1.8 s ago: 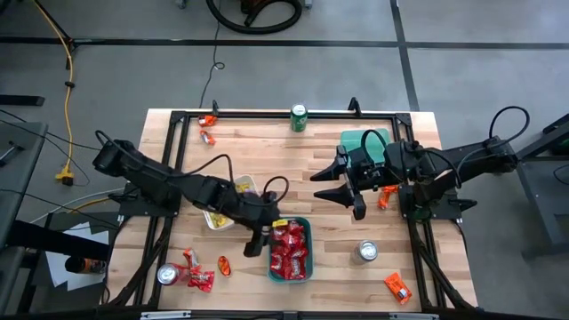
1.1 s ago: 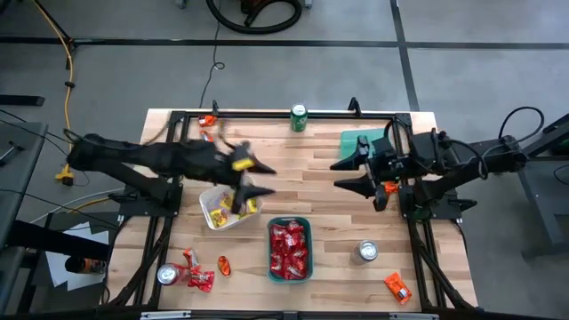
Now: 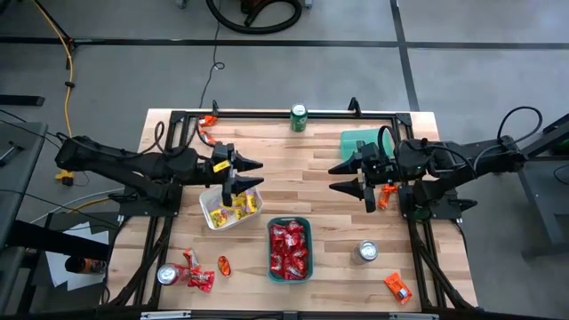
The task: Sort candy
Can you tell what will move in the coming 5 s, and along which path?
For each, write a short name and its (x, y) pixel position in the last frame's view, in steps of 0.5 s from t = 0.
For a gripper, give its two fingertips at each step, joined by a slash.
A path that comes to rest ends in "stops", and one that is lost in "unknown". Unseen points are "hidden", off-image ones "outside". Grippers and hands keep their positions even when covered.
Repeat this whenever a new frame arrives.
red candy packet: (201, 280) (201, 280) (201, 280) (201, 280) (210, 273) (219, 266) (273, 152) (279, 164) (280, 164) (280, 170) (289, 213)
robot's left gripper: (263, 167)/(264, 180) (226, 230)/(223, 246) (211, 275)/(206, 291) (207, 269)/(204, 284) (206, 276)/(205, 280) (224, 264)/(224, 265) (277, 151)/(277, 151) (282, 159)/(282, 159) (282, 159)/(282, 159) (282, 161)/(282, 161) (297, 233)/(297, 233)
robot's right gripper: (330, 186)/(329, 173) (329, 184)/(329, 170) (332, 187)/(332, 173) (333, 188)/(333, 174) (333, 188)/(333, 175) (333, 188)/(333, 174) (330, 180)/(332, 167) (315, 182)/(318, 168) (287, 173)/(292, 160) (295, 168)/(300, 154) (330, 154)/(335, 141)

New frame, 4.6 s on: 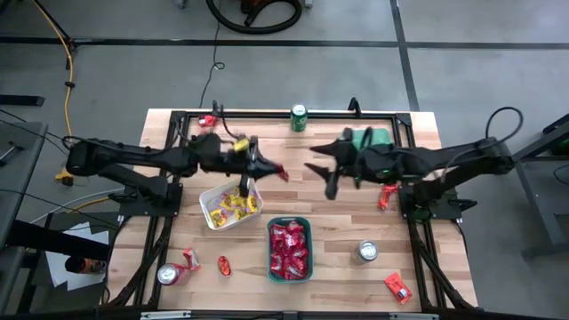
red candy packet: (280, 172) (291, 224) (297, 256) (299, 259) stops
orange and white candy packet: hidden hidden (207, 138) hidden hidden hidden (211, 137) (233, 131) (254, 126) (267, 135) (277, 148)
robot's left gripper: (283, 169)/(283, 169) (298, 242)/(298, 242) (294, 241)/(292, 250) (267, 170)/(271, 183) (208, 141)/(215, 150) (206, 138)/(206, 149) (208, 137)/(207, 148) (210, 148)/(210, 148) (257, 126)/(257, 126) (282, 151)/(282, 151) (286, 161)/(286, 161)
robot's right gripper: (304, 164)/(309, 150) (332, 154)/(337, 140) (335, 159)/(339, 146) (335, 160)/(340, 146) (331, 145)/(338, 134) (316, 139)/(324, 130) (315, 142)/(322, 133) (315, 145)/(322, 135) (309, 150)/(315, 138) (296, 164)/(297, 151) (290, 167)/(290, 153)

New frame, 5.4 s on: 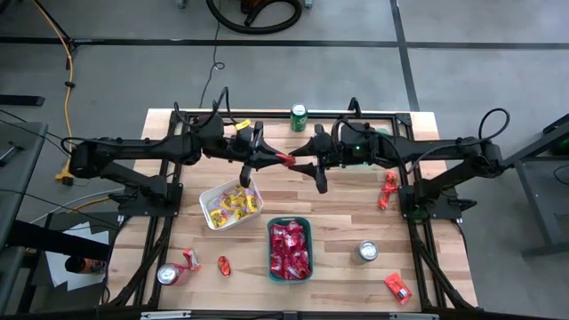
orange and white candy packet: (285, 158) (292, 155) (314, 150) (349, 146) (364, 149) (366, 157) (366, 156) (366, 156) (366, 156) (366, 156) hidden
small orange candy packet: (384, 200) (384, 200) (384, 200) (384, 200) (384, 200) (384, 200) (384, 200) (384, 200) (384, 200) (365, 195) (329, 171)
robot's left gripper: (286, 157)/(286, 159) (286, 155)/(285, 160) (253, 136)/(255, 146) (252, 152)/(254, 160) (254, 150)/(256, 158) (254, 148)/(256, 157) (254, 145)/(257, 153) stops
robot's right gripper: (289, 168)/(289, 156) (289, 161)/(289, 160) (320, 146)/(321, 145) (359, 146)/(360, 145) (363, 150)/(370, 147) (366, 172)/(376, 168) (374, 190)/(386, 188) (378, 200)/(389, 194) (377, 203)/(386, 198) (373, 200)/(374, 200) (324, 171)/(324, 171)

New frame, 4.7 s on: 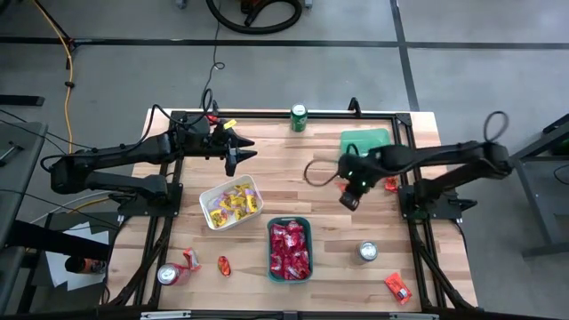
small orange candy packet: (344, 189) (318, 158) (330, 140) (363, 138) (352, 148) stops
orange candy packet: (390, 182) (390, 182) (390, 182) (390, 182) (390, 182) (390, 182) (390, 182) (390, 182) (376, 175) (352, 164) (334, 153)
robot's right gripper: (348, 197)/(348, 196) (321, 163)/(321, 163) (329, 146)/(329, 146) (364, 137)/(365, 137) (361, 148)/(372, 146) (371, 172)/(381, 168) (384, 178)/(394, 172) (387, 184)/(397, 178) (386, 182)/(389, 180) (332, 184)/(332, 184) (334, 158)/(334, 157)

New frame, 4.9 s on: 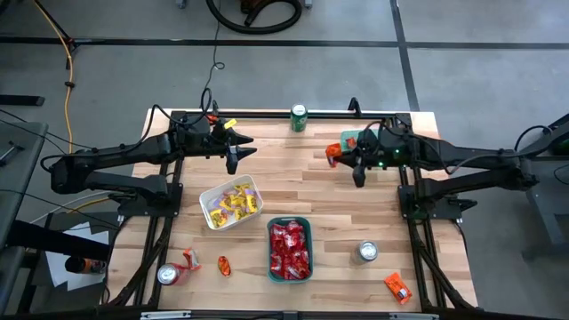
orange candy packet: (333, 155) (351, 133) (356, 144) stops
robot's left gripper: (253, 141)/(256, 149) (253, 141)/(256, 149) (253, 141)/(256, 149) (253, 140)/(256, 147) (216, 112)/(224, 116) (212, 124)/(220, 128) (202, 133)/(211, 131) (198, 125)/(206, 122) (201, 126)/(207, 120) (206, 129)/(207, 129) (233, 138)/(233, 138)
robot's right gripper: (334, 158)/(334, 158) (349, 136)/(349, 136) (366, 129)/(370, 128) (354, 133)/(365, 130) (339, 124)/(349, 121) (336, 132)/(347, 129) (338, 135)/(348, 131) (338, 135)/(348, 131) (337, 135)/(348, 132) (335, 139)/(346, 135) (335, 140)/(346, 135)

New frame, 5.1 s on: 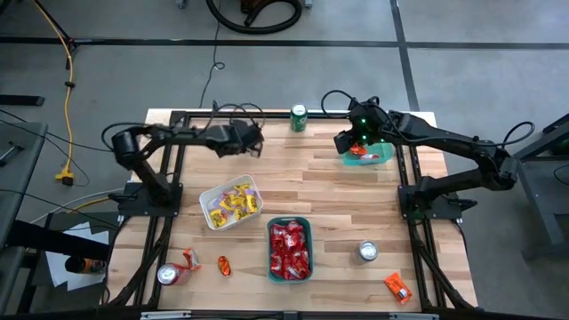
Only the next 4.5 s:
orange candy packet: hidden (283, 156) (283, 158) (285, 161) (286, 163) (288, 164) (318, 156) (355, 146) (366, 145) (363, 148)
robot's left gripper: (239, 142)/(239, 142) (279, 150)/(279, 150) (281, 166)/(281, 166) (284, 165)/(284, 165) (285, 164)/(285, 164) (285, 161)/(285, 166) (263, 143)/(265, 154) (261, 156)/(264, 165) (262, 156)/(265, 164) (267, 147)/(269, 156)
robot's right gripper: (335, 139)/(345, 134) (321, 141)/(328, 135) (308, 176)/(306, 165) (294, 165)/(297, 154) (289, 170)/(291, 159) (290, 164)/(291, 160) (314, 146)/(315, 145) (365, 140)/(366, 140) (368, 142)/(377, 139) (340, 139)/(343, 133)

